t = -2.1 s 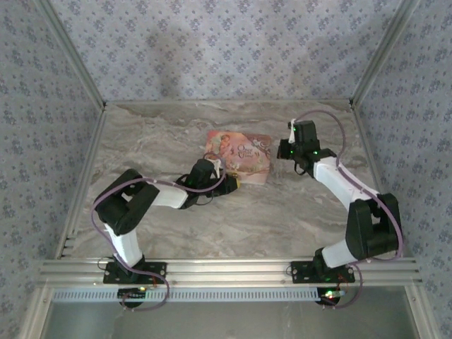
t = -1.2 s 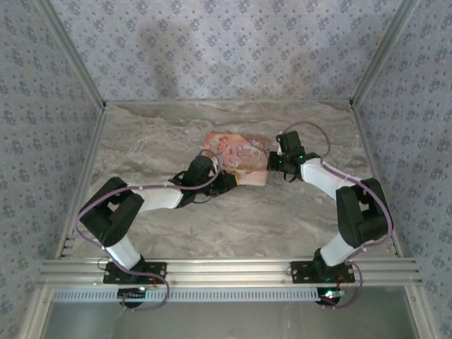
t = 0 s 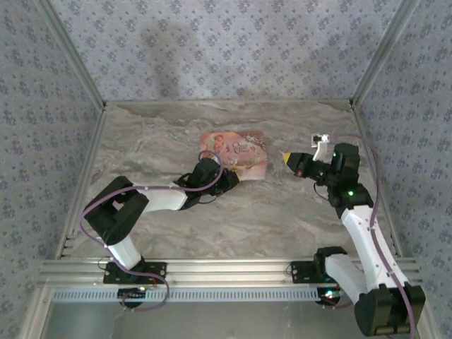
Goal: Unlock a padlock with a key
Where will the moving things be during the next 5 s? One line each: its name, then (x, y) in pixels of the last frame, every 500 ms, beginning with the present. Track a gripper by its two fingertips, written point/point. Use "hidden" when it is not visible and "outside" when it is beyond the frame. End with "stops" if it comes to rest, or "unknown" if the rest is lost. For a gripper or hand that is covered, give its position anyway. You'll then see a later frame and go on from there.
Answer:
small blue padlock: (237, 175) (237, 174) (239, 172) (239, 170) (240, 169) stops
small silver key: (282, 153) (274, 154) (266, 177) (262, 181) (256, 179) (250, 177) (248, 177) stops
robot's left gripper: (239, 178)/(240, 178) (240, 178)/(241, 177) (241, 175)/(242, 175) (241, 174)/(242, 173) (243, 172)/(244, 171) stops
robot's right gripper: (285, 154)/(286, 154) (278, 156)/(278, 156) (269, 179)/(269, 179) (264, 185)/(264, 185) (259, 180)/(259, 181) (251, 180)/(251, 180) (250, 178)/(250, 178) stops

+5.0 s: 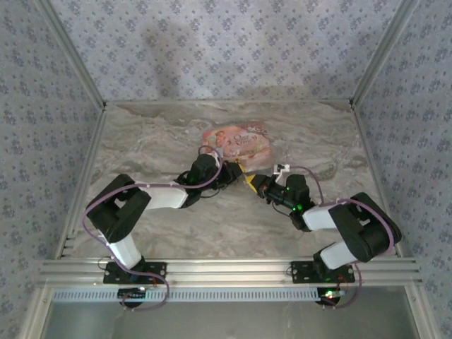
pink storybook box: (237, 149) (237, 148) (237, 147) (236, 146) (236, 145) (236, 145) (236, 144) (235, 143) (236, 146) (243, 156) (247, 160)
small blue padlock: (242, 167) (241, 166) (240, 165) (240, 164) (239, 163) (240, 163) (241, 163) (242, 164) (242, 166) (244, 175) (246, 178)
small silver key: (246, 177) (246, 175) (245, 174) (245, 172) (244, 172) (244, 170) (244, 168) (245, 169) (245, 172) (261, 182) hidden
robot's left gripper: (244, 169)/(244, 168) (244, 168)/(245, 167) (244, 168)/(245, 167) (243, 165)/(244, 164) (243, 166)/(244, 165) (244, 166)/(244, 165) (245, 166)/(245, 165) (245, 167)/(246, 166) (244, 169)/(245, 168) (248, 180)/(249, 179) (248, 183)/(249, 182)
robot's right gripper: (247, 178)/(248, 178) (247, 177)/(247, 178) (248, 175)/(248, 176) (247, 173)/(247, 173) (247, 172)/(247, 173) (246, 170)/(246, 171) (246, 169)/(246, 170) (246, 169)/(246, 169) (246, 172)/(246, 173) (261, 178)/(263, 184) (264, 196)/(271, 197)

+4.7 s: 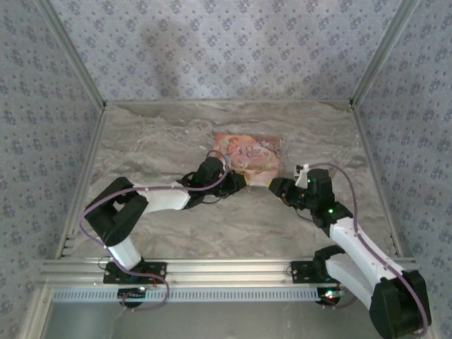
small blue padlock: (245, 178) (246, 179) (247, 177) (247, 175) (248, 174) (245, 180) (240, 190) (240, 191) (239, 191) (240, 187) (240, 186)
small silver key: (268, 186) hidden hidden hidden hidden hidden hidden (241, 198) (240, 198) (241, 193) (241, 192)
robot's left gripper: (248, 182)/(248, 182) (248, 183)/(249, 182) (250, 181)/(251, 180) (250, 180)/(251, 179) (250, 178)/(251, 178) (248, 181)/(249, 180) (239, 193)/(244, 190) (237, 192)/(243, 190) (223, 189)/(231, 185) (206, 185)/(215, 180) (200, 181)/(211, 177)
robot's right gripper: (267, 184)/(272, 188) (256, 195)/(266, 194) (249, 190)/(259, 187) (246, 187)/(255, 184) (248, 185)/(248, 185) (246, 189)/(255, 185) (252, 195)/(262, 193) (251, 195)/(260, 193) (255, 194)/(263, 193) (254, 178)/(264, 177) (243, 193)/(255, 189)

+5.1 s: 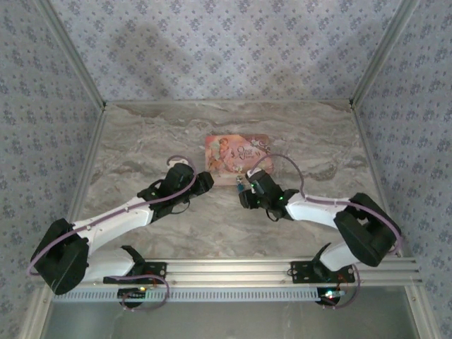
robot's left gripper: (200, 181)/(211, 177) (199, 181)/(210, 176) (197, 179)/(207, 174) (194, 178)/(204, 173) (190, 176)/(200, 170) (192, 169)/(203, 164) (200, 158)/(210, 153) (202, 159)/(211, 155) (200, 158)/(209, 154) (199, 158)/(208, 153) (203, 160)/(212, 156)
robot's right gripper: (242, 195)/(253, 191) (236, 192)/(247, 189) (241, 190)/(243, 188) (242, 192)/(243, 192) (243, 195)/(243, 194) (242, 194)/(243, 194) (242, 193)/(243, 193) (237, 189)/(238, 189) (235, 187)/(235, 187) (232, 185)/(232, 185) (218, 177)/(218, 176)

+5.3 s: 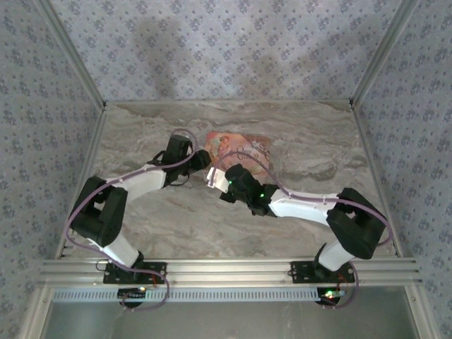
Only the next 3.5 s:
robot's left gripper: (200, 161)/(209, 156) (190, 162)/(200, 157) (181, 177)/(190, 172) (178, 178)/(187, 173) (172, 183)/(190, 173) (151, 164)/(174, 156) (123, 173)/(147, 167) (128, 163)/(152, 160)
robot's right gripper: (218, 179)/(218, 179) (222, 188)/(223, 187) (223, 213)/(223, 212) (222, 225)/(225, 218) (228, 204)/(245, 184) (283, 155)/(310, 156) (315, 164)/(340, 172) (310, 160)/(335, 165)

